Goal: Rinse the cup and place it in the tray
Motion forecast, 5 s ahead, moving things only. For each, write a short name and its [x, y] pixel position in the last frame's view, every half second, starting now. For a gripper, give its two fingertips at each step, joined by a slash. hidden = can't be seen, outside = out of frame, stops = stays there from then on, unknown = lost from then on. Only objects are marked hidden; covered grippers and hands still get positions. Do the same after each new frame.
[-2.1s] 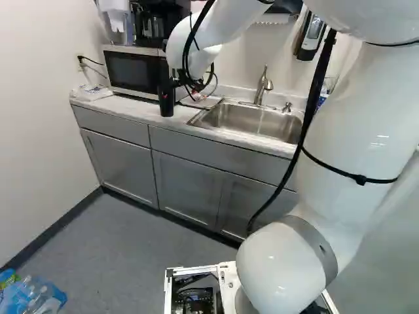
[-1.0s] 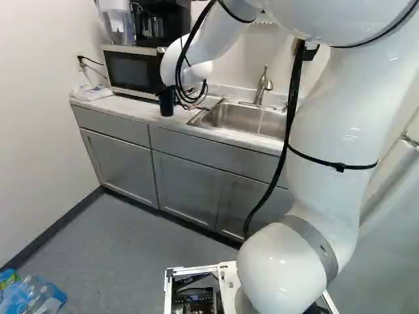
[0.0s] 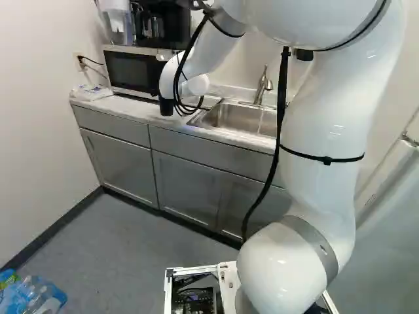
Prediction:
robot gripper: [156, 86]/[178, 89] [156, 92]/[178, 95] [155, 96]/[177, 99] [154, 100]/[176, 103] [154, 101]/[176, 104] [155, 101]/[177, 104] [156, 101]/[178, 104] [159, 100]/[177, 103] [161, 98]/[176, 102] stops

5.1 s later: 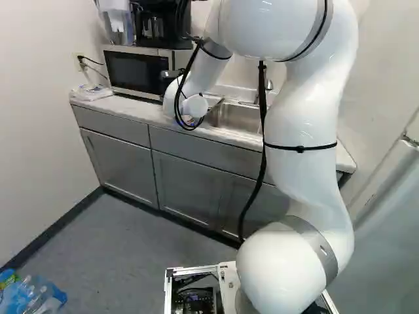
robot gripper: [162, 97]/[177, 101] [164, 91]/[179, 94] [171, 86]/[186, 90] [183, 81]/[198, 84] [196, 78]/[211, 81] [208, 78]/[223, 81] [217, 79]/[232, 83] [225, 83]/[240, 86] [231, 88]/[246, 92] [236, 95]/[251, 98] [242, 100]/[257, 104]

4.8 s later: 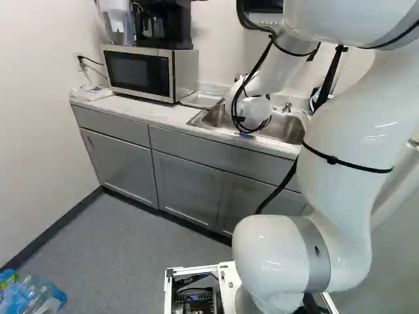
robot gripper: [239, 99]/[254, 102] [246, 103]/[261, 106] [254, 103]/[269, 107] stops

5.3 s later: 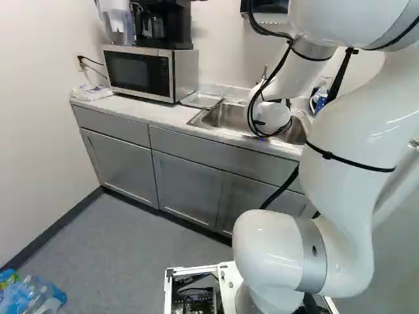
robot gripper: [255, 103]/[270, 107] [255, 103]/[270, 107] [255, 103]/[270, 107] [255, 103]/[270, 107] [255, 103]/[270, 107] [255, 103]/[270, 107] [254, 103]/[269, 107] [249, 103]/[264, 106] [243, 99]/[258, 102] [237, 94]/[252, 97] [232, 88]/[247, 92]

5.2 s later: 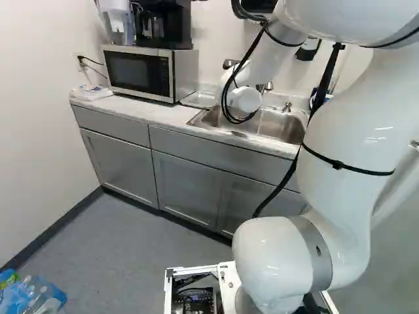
robot gripper: [229, 86]/[244, 90] [229, 86]/[244, 90] [231, 84]/[244, 92] [234, 82]/[244, 94] [237, 82]/[243, 95] [239, 82]/[242, 95] [241, 81]/[240, 95] stops

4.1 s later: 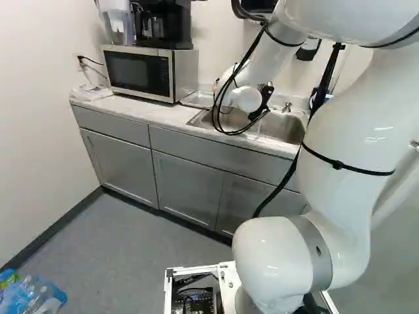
robot gripper: [245, 83]/[236, 95] [244, 83]/[237, 95] [243, 82]/[238, 95] [242, 82]/[239, 96] [240, 81]/[241, 96] [237, 81]/[243, 95] [235, 82]/[244, 94] [233, 84]/[244, 92] [230, 85]/[244, 91] [229, 87]/[244, 89] [226, 87]/[241, 88]

